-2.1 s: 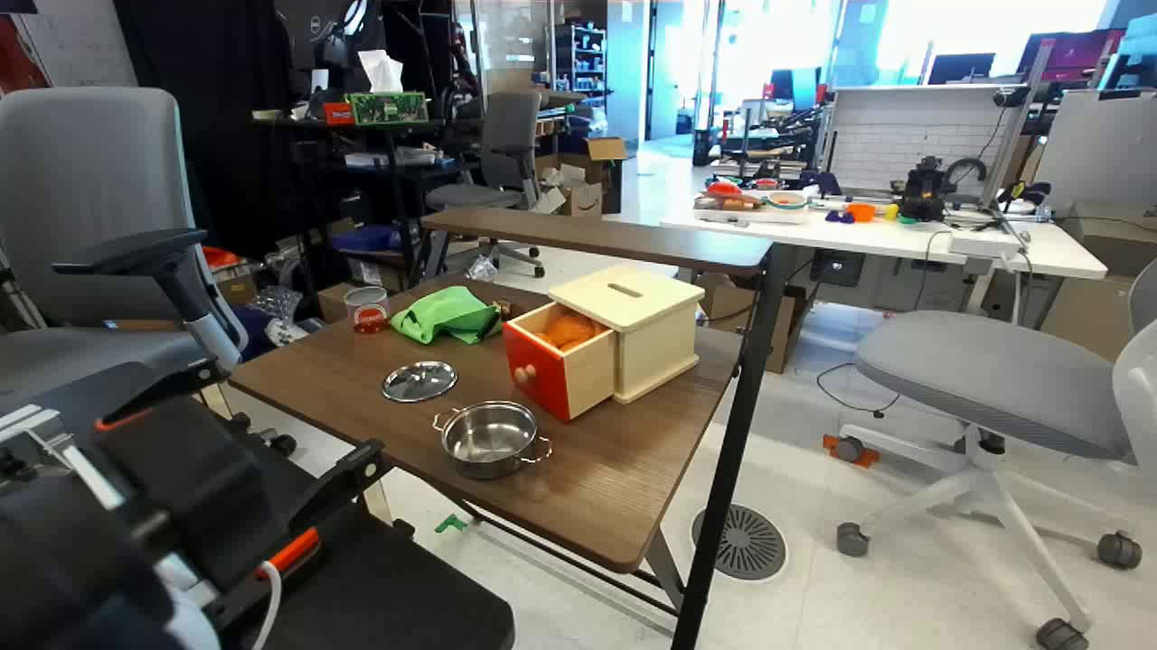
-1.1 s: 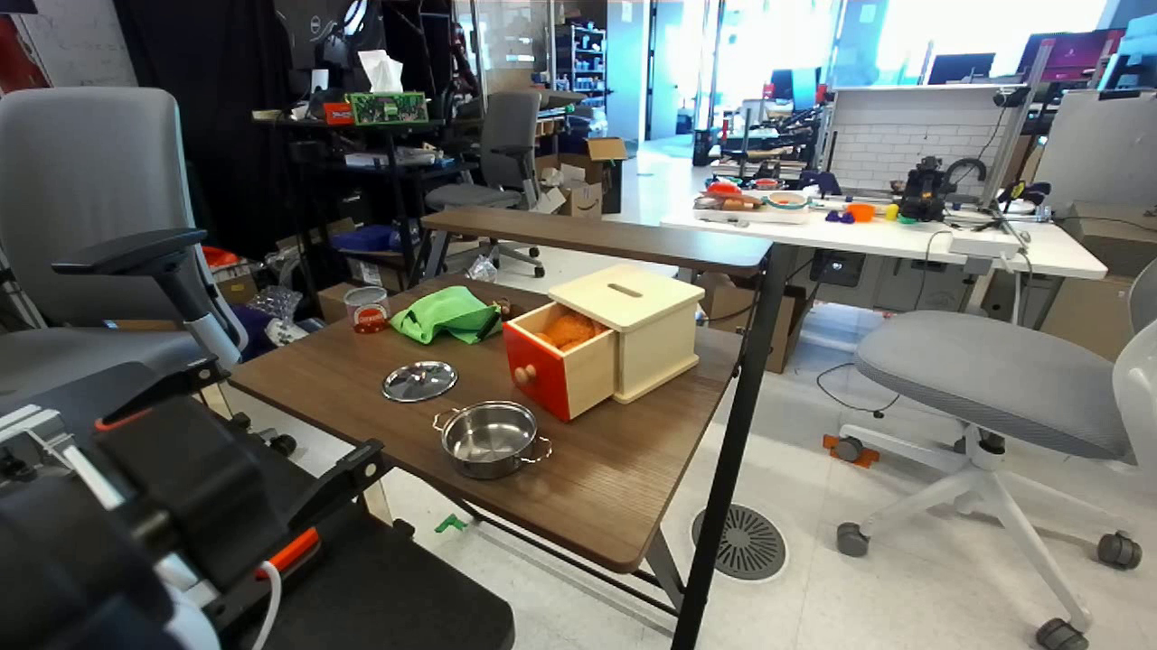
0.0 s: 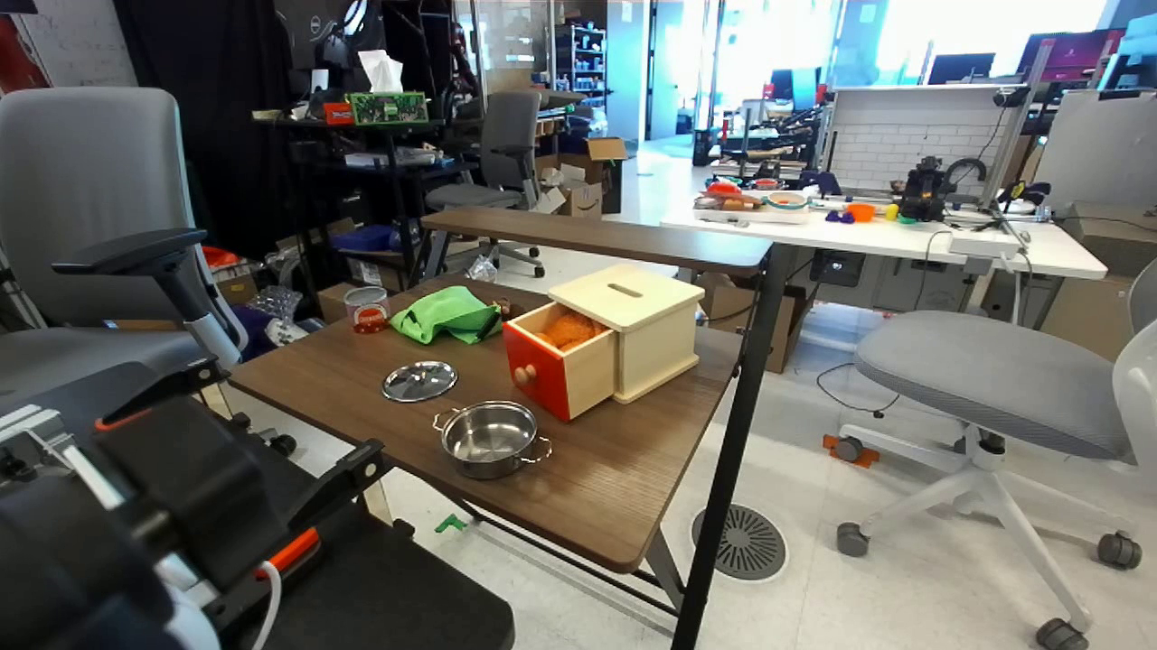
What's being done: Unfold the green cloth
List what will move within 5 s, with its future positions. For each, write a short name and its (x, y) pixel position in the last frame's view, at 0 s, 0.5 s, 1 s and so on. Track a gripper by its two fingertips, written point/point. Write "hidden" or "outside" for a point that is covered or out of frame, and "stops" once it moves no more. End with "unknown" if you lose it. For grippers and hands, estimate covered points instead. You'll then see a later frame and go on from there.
gripper: outside outside outside (259, 88)/(223, 99) (333, 173)/(275, 174) (345, 185)/(286, 185) (332, 210)/(269, 210) (358, 234)/(290, 232) (405, 261)/(340, 263) (423, 285)/(364, 290) (436, 300)/(379, 306)

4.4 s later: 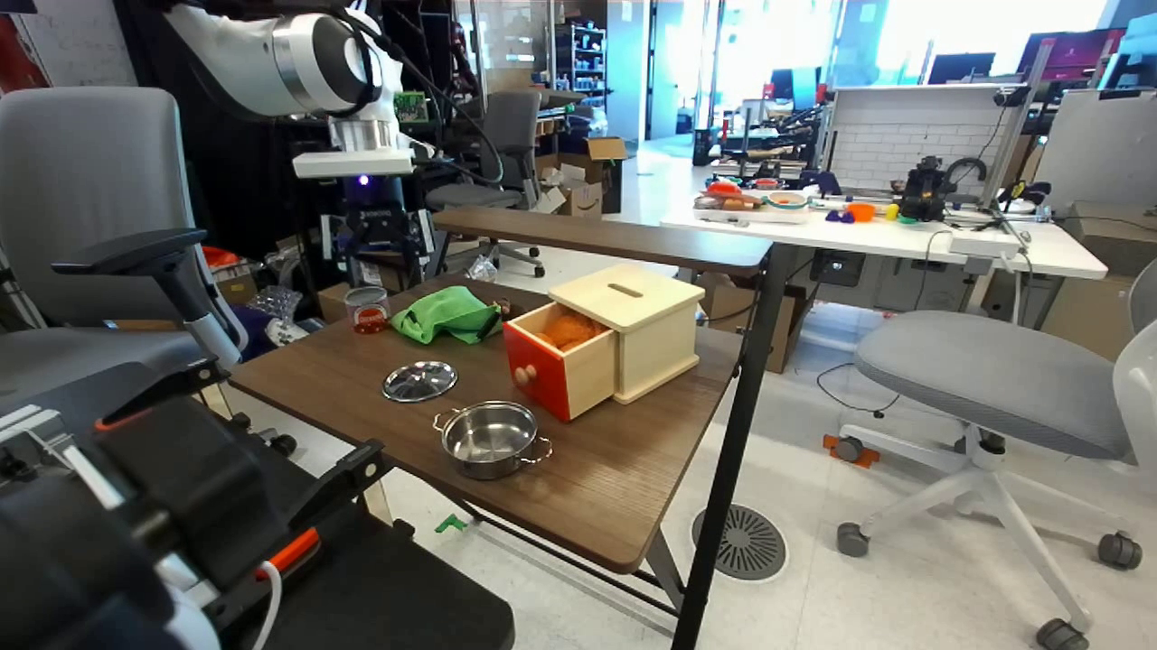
green cloth: (445, 316) (445, 316) (445, 316) (445, 316) (445, 316) (445, 316) (417, 311) (393, 297) (401, 311) (415, 327) (419, 330)
gripper: (420, 282)/(360, 287) (435, 296)/(378, 301) (434, 319)/(377, 324) (427, 337)/(379, 341) (416, 339)/(401, 340) (405, 327)/(403, 328) (375, 283)/(373, 283) (358, 243)/(356, 243) (380, 282)/(378, 282) (427, 296)/(426, 295) (445, 304)/(444, 303)

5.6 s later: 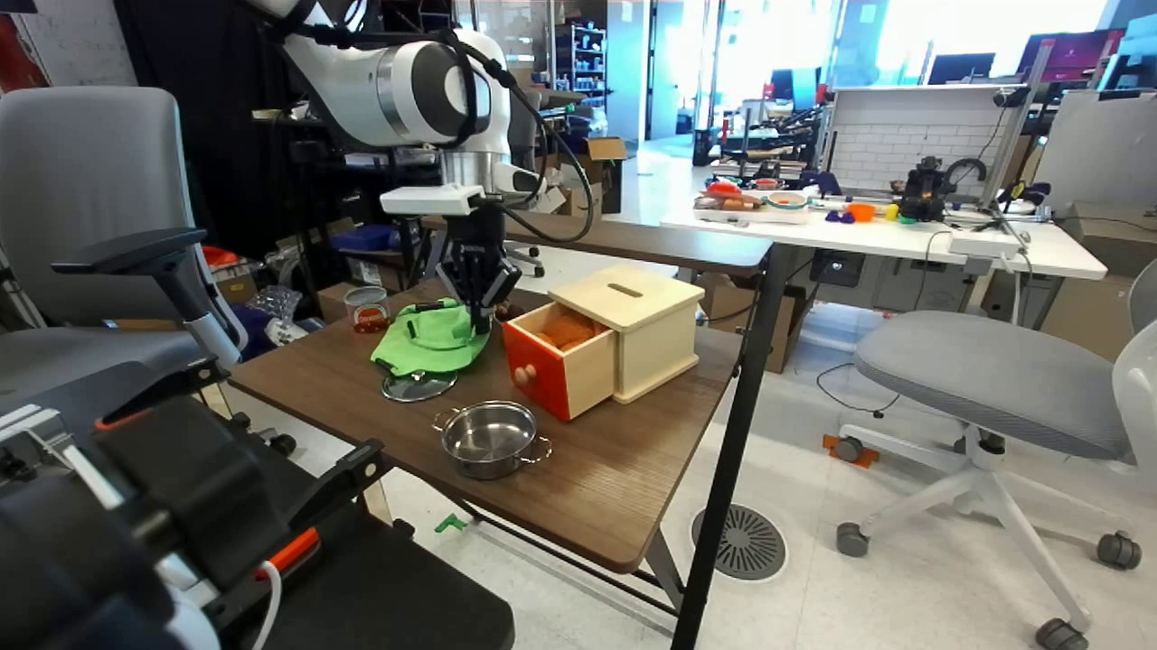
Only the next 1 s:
gripper: (483, 334)/(482, 334) (491, 350)/(475, 347) (486, 310)/(448, 305)

